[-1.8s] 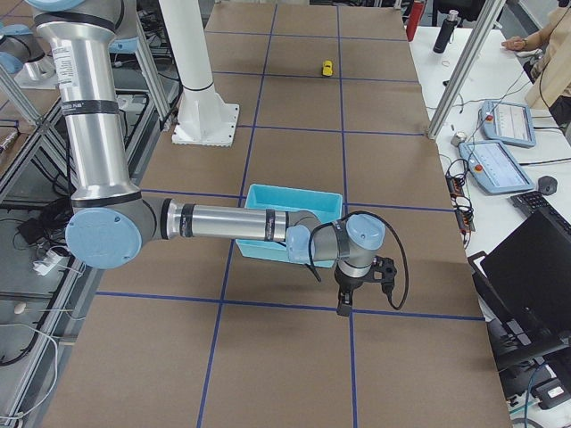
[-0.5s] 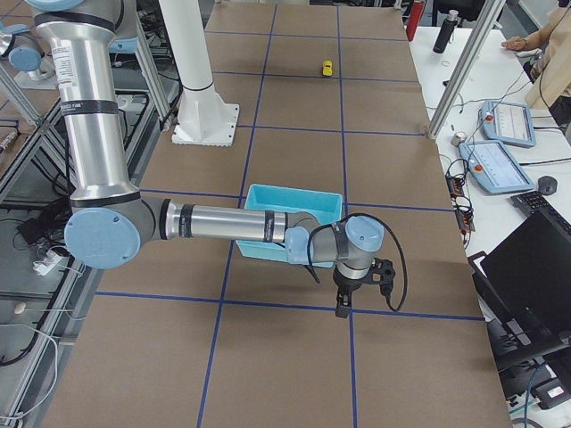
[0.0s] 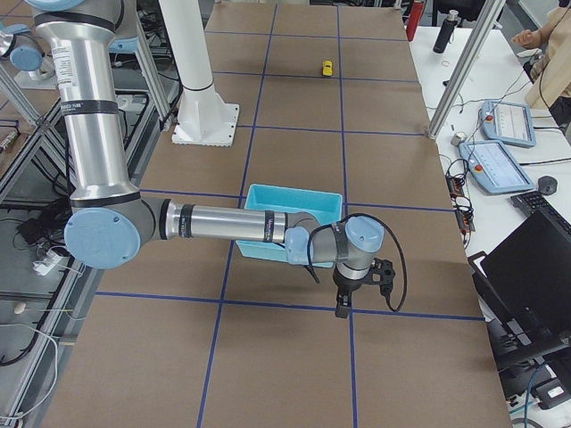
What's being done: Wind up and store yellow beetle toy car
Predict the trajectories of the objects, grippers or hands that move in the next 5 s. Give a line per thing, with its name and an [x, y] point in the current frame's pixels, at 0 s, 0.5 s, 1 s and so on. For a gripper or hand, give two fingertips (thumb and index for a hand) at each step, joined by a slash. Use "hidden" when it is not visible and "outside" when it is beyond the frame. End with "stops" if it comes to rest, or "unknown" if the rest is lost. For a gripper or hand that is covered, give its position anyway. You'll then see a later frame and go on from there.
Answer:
right gripper: outside outside [317, 19]/[326, 12] [313, 27]/[326, 23] [309, 37]/[326, 35] [310, 46]/[329, 45] [317, 55]/[336, 54] [322, 62]/[340, 62] [320, 66]/[337, 66] stops
human hand: [518, 36]/[512, 39] [531, 25]/[529, 24] [544, 14]/[547, 9] [550, 12]/[554, 7] stops

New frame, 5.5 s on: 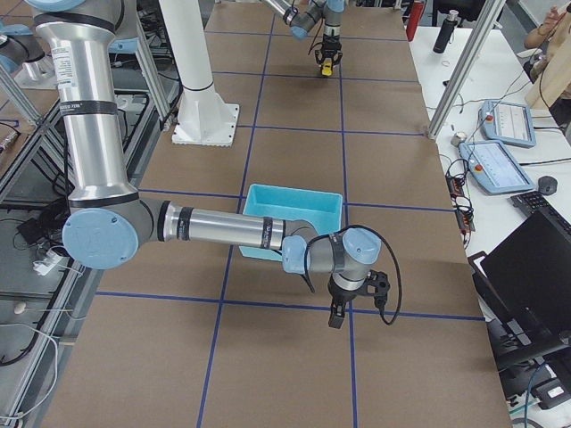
yellow beetle toy car: [327, 67] [326, 66] [326, 65] [326, 62] [326, 57] [326, 52] [326, 48] [326, 44] [323, 48] [321, 53] [319, 58]
right gripper: [322, 67]/[332, 67] [322, 66]/[332, 66] [321, 65]/[331, 65] [321, 62]/[331, 62] [321, 57]/[331, 57] [321, 52]/[331, 52] [321, 48]/[331, 48] [321, 43]/[331, 43] [319, 40]/[331, 41] [317, 38]/[332, 39] [315, 36]/[332, 37]
human hand: [551, 13]/[554, 7] [533, 24]/[532, 23] [515, 35]/[510, 38] [507, 40]/[501, 44] stops

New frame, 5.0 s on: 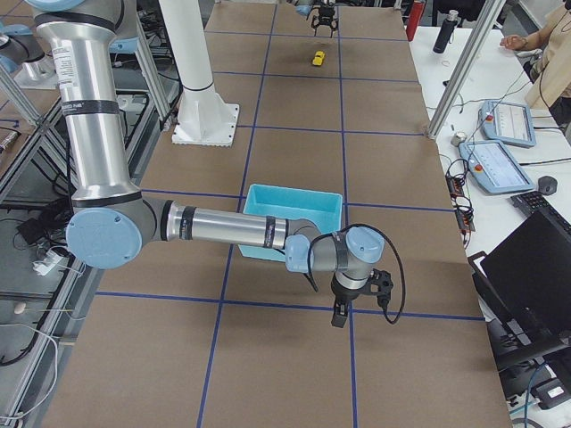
yellow beetle toy car: [319, 58] [309, 85] [299, 113] [292, 132] stops
left gripper: [338, 325]/[344, 305] [338, 325]/[344, 305] [339, 325]/[344, 304] [341, 321]/[345, 300] [347, 308]/[349, 288] [354, 273]/[350, 255] [357, 231]/[347, 216] [348, 192]/[333, 179] [328, 155]/[311, 142] [310, 133]/[291, 123] [301, 128]/[283, 122]
right gripper: [315, 36]/[332, 37] [318, 35]/[335, 36] [321, 34]/[337, 35] [325, 34]/[339, 33] [330, 35]/[339, 32] [336, 29]/[340, 24] [340, 19]/[339, 14] outside outside outside outside
human hand: [508, 39]/[501, 44] [511, 38]/[504, 42] [514, 36]/[507, 40] [524, 31]/[520, 33] [553, 16]/[555, 13] outside outside outside outside outside outside

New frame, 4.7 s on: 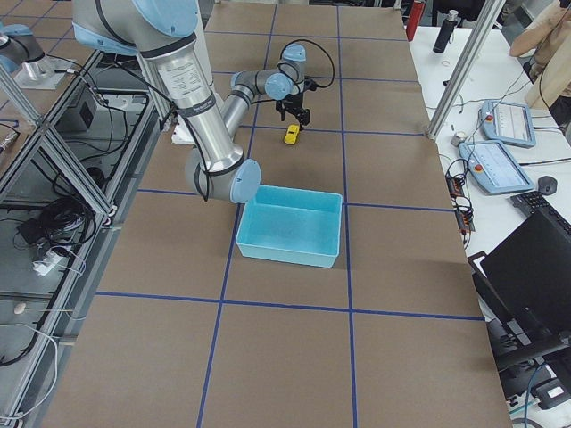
yellow beetle toy car: [292, 134] [291, 133] [290, 133] [289, 133] [294, 128] [298, 127] [293, 158] [287, 190] [287, 206] [289, 216] [290, 224]
left gripper: [302, 128]/[283, 120] [299, 129]/[283, 124] [296, 131]/[284, 127] [294, 133]/[285, 130] [299, 126]/[290, 123] [303, 125]/[294, 122] [298, 155]/[288, 153] [293, 186]/[283, 184] [293, 202]/[282, 201] [295, 213]/[284, 211] [298, 222]/[284, 219]

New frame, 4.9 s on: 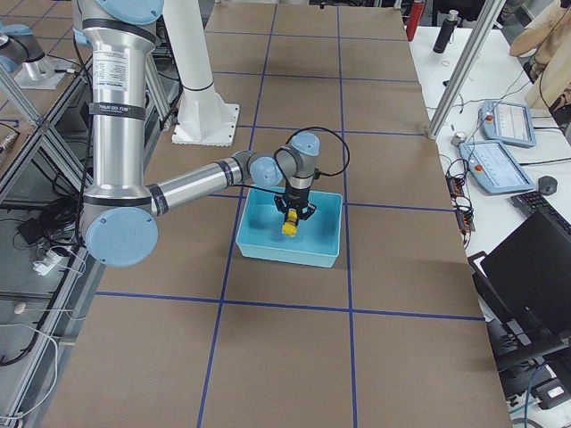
left gripper: [297, 220]/[285, 218] [299, 226]/[281, 220] [301, 231]/[276, 221] [297, 255]/[275, 241] [290, 293]/[278, 276] [283, 331]/[281, 310] [285, 345]/[286, 323] [293, 343]/[293, 321] [301, 341]/[300, 319] [303, 339]/[302, 317] [304, 338]/[302, 316]

